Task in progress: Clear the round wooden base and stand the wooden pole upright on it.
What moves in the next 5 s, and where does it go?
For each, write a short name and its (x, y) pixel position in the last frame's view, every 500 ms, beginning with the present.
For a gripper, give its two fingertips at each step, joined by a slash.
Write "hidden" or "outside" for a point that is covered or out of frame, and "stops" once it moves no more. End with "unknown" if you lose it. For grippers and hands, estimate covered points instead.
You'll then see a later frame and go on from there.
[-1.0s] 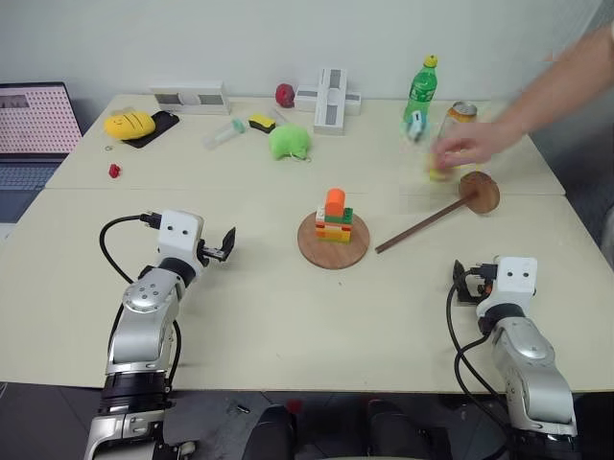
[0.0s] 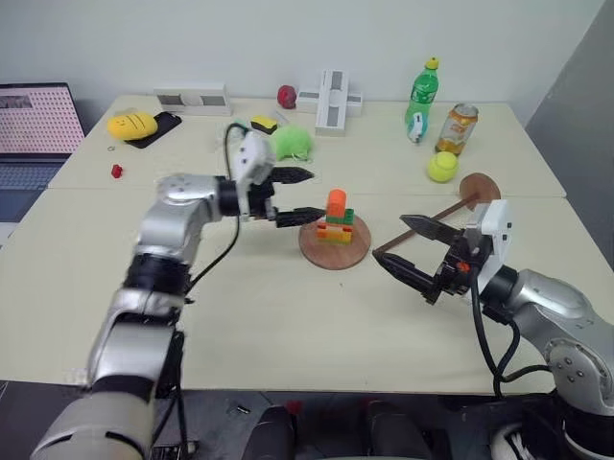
colorful toy block tower: (335, 218) (330, 218) (330, 218) (269, 210) (192, 199) (132, 195) (130, 200) (128, 201) (120, 205) (118, 207) (114, 210)
wooden pole with disc top: (444, 212) (439, 209) (439, 209) (438, 209) (436, 208) (435, 208) (434, 208) (433, 208) (426, 206) (423, 205) (420, 205)
left gripper: (315, 175)/(326, 213) (334, 190)/(347, 227) (332, 195)/(340, 218) (268, 188)/(278, 204) (187, 180)/(200, 190) (123, 175)/(137, 182) (106, 176)/(129, 178) (77, 153)/(117, 152) (278, 194)/(298, 233) (326, 219)/(337, 265) (327, 223)/(338, 270)
right gripper: (372, 252)/(399, 217) (374, 253)/(409, 222) (376, 251)/(411, 220) (362, 247)/(394, 214) (346, 243)/(375, 208) (337, 241)/(363, 204) (342, 244)/(370, 210) (355, 241)/(382, 217) (433, 219)/(434, 214) (440, 212)/(433, 188) (426, 204)/(416, 184)

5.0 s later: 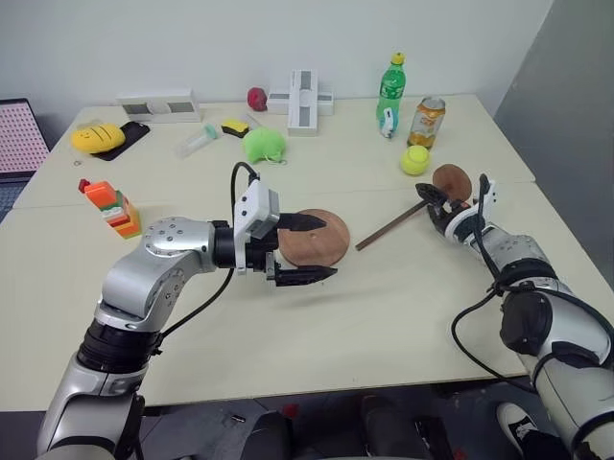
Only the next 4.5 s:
colorful toy block tower: (114, 210) (117, 208) (111, 209) (134, 199) (128, 202) (127, 203) (127, 203) (129, 205) (132, 206) (127, 207)
wooden pole with disc top: (420, 205) (421, 201) (427, 149) (353, 135) (340, 141) (339, 140) (335, 142) (329, 150) (323, 158) (319, 158)
left gripper: (327, 223)/(338, 270) (325, 224)/(337, 270) (296, 218)/(314, 262) (255, 250)/(286, 281) (255, 253)/(288, 282) (258, 247)/(292, 277) (260, 248)/(292, 278) (258, 247)/(291, 276) (255, 246)/(289, 274) (253, 243)/(286, 271)
right gripper: (426, 204)/(416, 184) (414, 203)/(411, 194) (409, 159)/(409, 151) (334, 147)/(341, 143) (323, 151)/(331, 147) (321, 150)/(328, 146) (318, 157)/(326, 153) (316, 184)/(326, 178) (314, 212)/(325, 203) (311, 236)/(325, 222)

